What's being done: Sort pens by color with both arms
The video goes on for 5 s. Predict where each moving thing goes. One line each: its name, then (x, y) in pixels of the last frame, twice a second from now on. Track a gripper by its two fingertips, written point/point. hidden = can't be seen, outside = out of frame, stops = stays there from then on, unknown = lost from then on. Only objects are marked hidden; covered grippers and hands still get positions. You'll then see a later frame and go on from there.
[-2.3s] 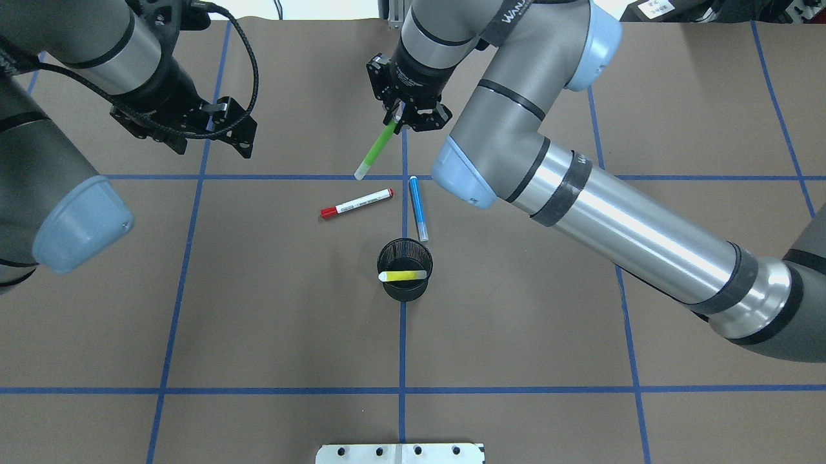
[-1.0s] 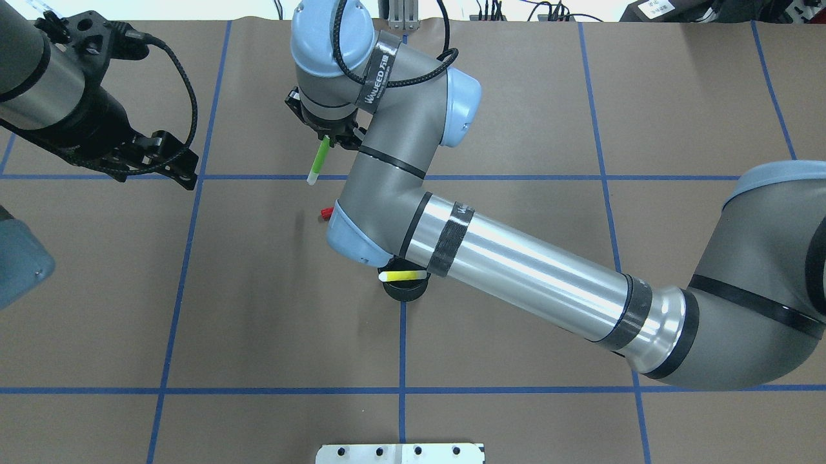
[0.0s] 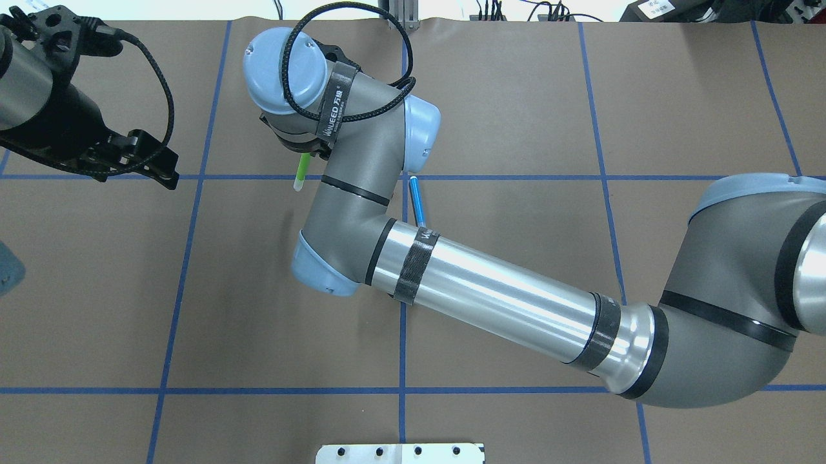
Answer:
green marker: (303, 164) (326, 169) (341, 165) (343, 166) (343, 166) (343, 166) hidden hidden hidden hidden hidden
robot's left gripper: (110, 175)/(174, 183) (107, 173)/(171, 180) (108, 173)/(172, 181) (124, 172)/(187, 179) (189, 182)/(249, 187) (269, 203)/(324, 212) (324, 222)/(373, 233) (345, 249)/(389, 260) (365, 256)/(403, 271) (369, 255)/(402, 272) (371, 263)/(399, 276)
robot's right gripper: (305, 145)/(315, 150) (292, 147)/(324, 162) (281, 147)/(330, 169) (346, 115)/(399, 136) (459, 117)/(515, 125) (547, 128)/(602, 128) (579, 139)/(635, 138) (588, 148)/(646, 147) stops

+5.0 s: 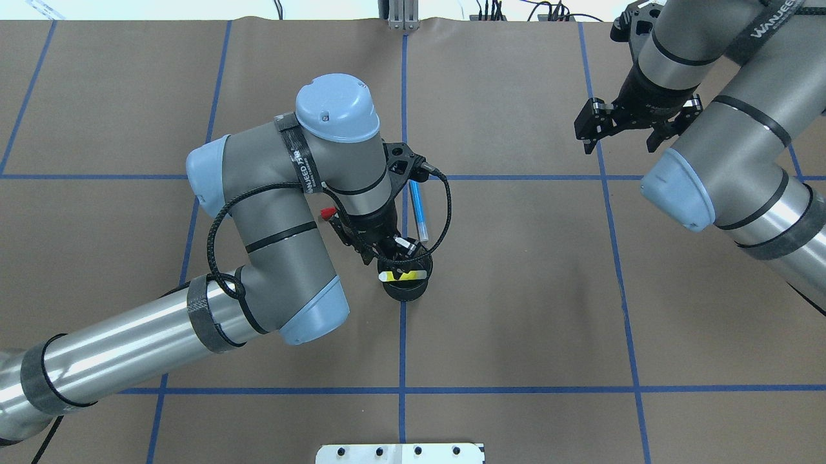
yellow marker: (403, 276) (403, 276) (403, 276) (404, 277) (404, 277) (404, 276) (394, 269) (346, 216) (298, 142) stops
robot's left gripper: (371, 262)/(399, 276) (375, 268)/(397, 279) (380, 273)/(395, 280) (381, 276)/(394, 282) (385, 279)/(395, 283) (387, 280)/(396, 284) (368, 270)/(378, 275) (320, 221)/(331, 224) (279, 150)/(290, 151) (270, 117)/(280, 117) (268, 121)/(277, 121)

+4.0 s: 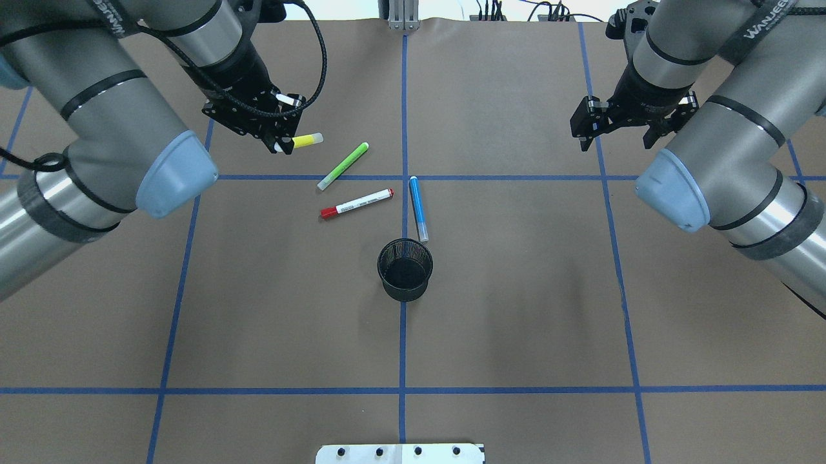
robot's left gripper: (279, 152)/(290, 152) (271, 117)/(280, 117) (268, 120)/(276, 121) (282, 138)/(290, 138) (281, 143)/(295, 144) (253, 134)/(296, 136) (179, 90)/(222, 96) (62, 53)/(102, 63) outside outside outside
robot's right gripper: (584, 147)/(642, 145) (579, 145)/(637, 142) (577, 147)/(635, 144) (577, 148)/(634, 145) (576, 148)/(634, 145) (581, 144)/(638, 139) (623, 108)/(677, 98) (702, 72)/(751, 60) (791, 76)/outside outside outside

